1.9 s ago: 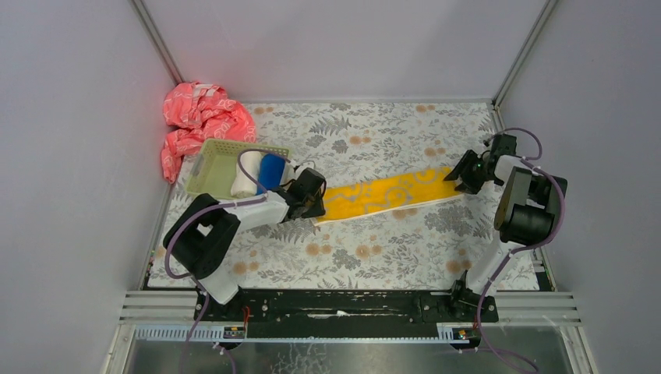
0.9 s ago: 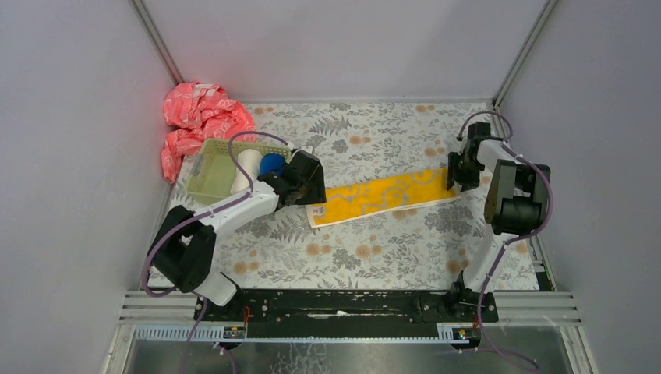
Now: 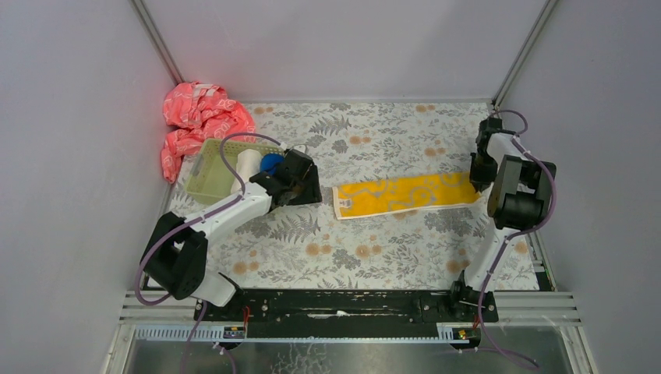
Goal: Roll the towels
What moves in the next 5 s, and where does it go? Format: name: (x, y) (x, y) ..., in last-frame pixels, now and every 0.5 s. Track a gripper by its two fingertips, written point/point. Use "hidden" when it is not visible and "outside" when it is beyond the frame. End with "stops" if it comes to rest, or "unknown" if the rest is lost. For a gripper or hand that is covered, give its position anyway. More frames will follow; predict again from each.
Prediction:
yellow patterned towel: (406, 195) (388, 195) (379, 196) (374, 197) (372, 198) (371, 198) (370, 198) (361, 199) (350, 199) (352, 197) (354, 195)
robot's left gripper: (304, 199)/(320, 197) (302, 201)/(318, 198) (308, 204)/(322, 201) (314, 206)/(326, 204) (317, 210)/(328, 207) (318, 210)/(328, 207) (348, 193)/(356, 191) (338, 196)/(345, 194) (328, 177)/(342, 178) stops
robot's right gripper: (478, 191)/(478, 191) (414, 176)/(414, 176) (371, 184)/(371, 184) (351, 195)/(351, 195) (344, 202)/(344, 202) (341, 203)/(352, 202) (378, 191)/(385, 193) (392, 204)/(397, 209) (355, 228)/(363, 231) (365, 202)/(372, 204) (366, 229)/(372, 232)

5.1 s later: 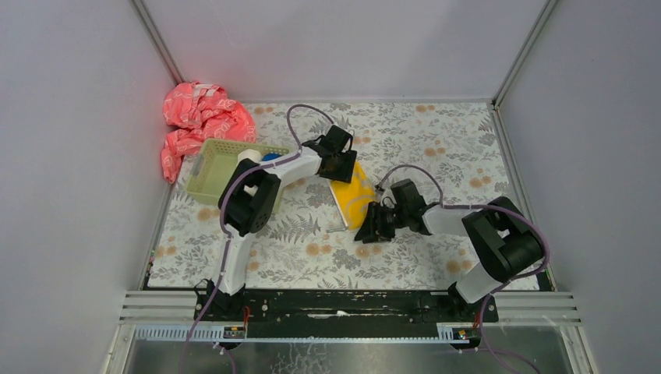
yellow patterned towel: (354, 194) (352, 194) (349, 193) (344, 205) (343, 209) (345, 207) (341, 209) (336, 216) stops
robot's left gripper: (331, 176)/(346, 179) (327, 165)/(348, 170) (315, 194)/(336, 191) (301, 214)/(321, 208) (313, 230)/(330, 226) (310, 232)/(324, 229) (303, 224)/(312, 221) (289, 221)/(307, 213) (294, 231)/(310, 221) (305, 232)/(313, 227) (311, 228)/(312, 227)
robot's right gripper: (356, 238)/(363, 240) (369, 203)/(376, 204) (363, 213)/(367, 215) (341, 227)/(350, 226) (344, 239)/(351, 230) (347, 248)/(353, 237) (337, 246)/(339, 243) (329, 248)/(329, 248) (331, 252)/(331, 252) (333, 249)/(333, 249) (332, 240)/(337, 239)

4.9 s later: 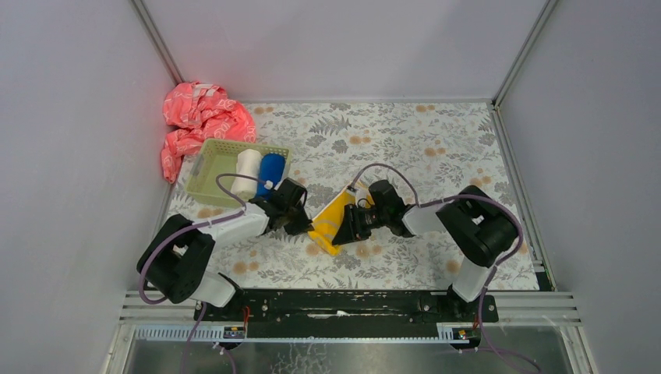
robot's left gripper: (311, 228)/(312, 227) (312, 226)/(313, 225) (308, 225)/(314, 222) (297, 233)/(311, 224) (307, 233)/(321, 224) (313, 229)/(320, 223) (315, 226)/(321, 221) (315, 226)/(322, 221) (314, 226)/(320, 221) (299, 229)/(312, 219) (301, 231)/(316, 220)
robot's right gripper: (332, 242)/(337, 242) (323, 246)/(330, 241) (326, 242)/(326, 242) (333, 240)/(333, 240) (334, 240)/(334, 240) (336, 238)/(337, 238) (329, 234)/(335, 228) (334, 244)/(341, 233) (335, 241)/(338, 236) (330, 244)/(330, 244) (330, 243)/(330, 243)

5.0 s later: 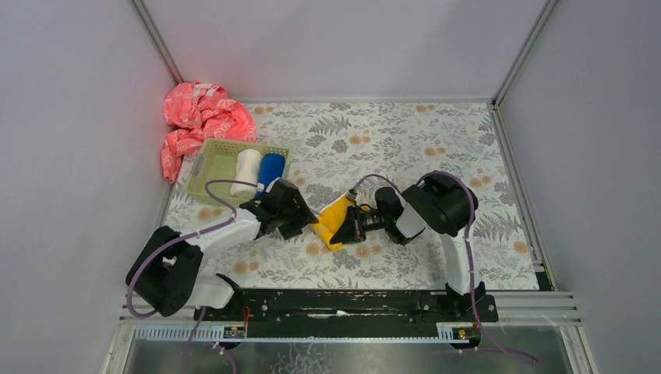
robot's left gripper: (302, 230)/(317, 220) (314, 224)/(319, 221) (315, 224)/(318, 222) (315, 224)/(318, 222) (312, 225)/(317, 222) (299, 223)/(316, 213) (309, 235)/(325, 226) (317, 233)/(330, 226) (320, 230)/(332, 224) (320, 230)/(333, 223) (306, 228)/(327, 216)
robot's right gripper: (330, 242)/(330, 242) (333, 241)/(334, 242) (328, 237)/(338, 229) (329, 252)/(338, 239) (334, 242)/(334, 241) (333, 248)/(333, 248) (340, 248)/(340, 248) (342, 239)/(347, 240) (335, 245)/(346, 235) (339, 248)/(346, 239) (338, 244)/(338, 244)

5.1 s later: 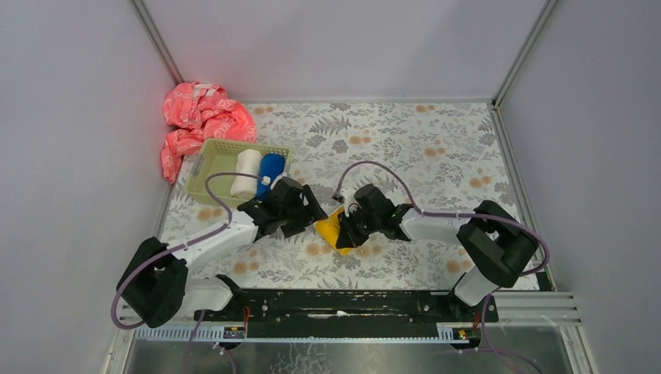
robot's left gripper: (305, 228)/(327, 216) (312, 234)/(332, 224) (326, 227)/(337, 222) (326, 228)/(337, 222) (326, 228)/(337, 222) (322, 228)/(337, 221) (308, 229)/(328, 217) (320, 231)/(329, 226) (322, 229)/(331, 225) (322, 229)/(331, 224) (311, 229)/(330, 218)
robot's right gripper: (338, 244)/(338, 244) (346, 244)/(346, 244) (346, 237)/(352, 240) (345, 239)/(357, 230) (339, 251)/(349, 237) (346, 244)/(348, 241) (332, 251)/(333, 250) (338, 247)/(341, 247) (341, 236)/(354, 226) (335, 255)/(346, 240) (337, 247)/(341, 242)

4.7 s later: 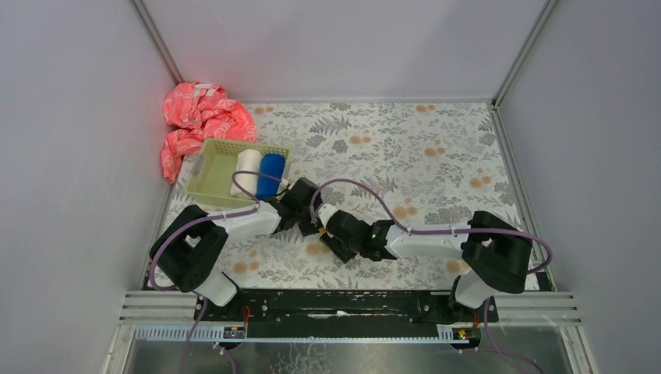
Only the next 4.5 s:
yellow patterned towel: (336, 237) (336, 236) (336, 239) (336, 232) (303, 198) (249, 160) (226, 163) (231, 170) stops
robot's left gripper: (321, 229)/(333, 223) (309, 231)/(328, 219) (327, 241)/(342, 230) (337, 240)/(343, 235) (311, 199)/(319, 195) (228, 150)/(238, 148) (217, 167)/(225, 165) (229, 171)/(237, 169) (224, 172)/(242, 169) (216, 163)/(240, 159)
robot's right gripper: (337, 251)/(344, 242) (336, 246)/(341, 242) (338, 249)/(342, 249) (339, 248)/(345, 248) (346, 226)/(360, 219) (355, 232)/(370, 221) (358, 235)/(373, 223) (357, 236)/(372, 225) (357, 234)/(372, 222) (361, 228)/(377, 217)

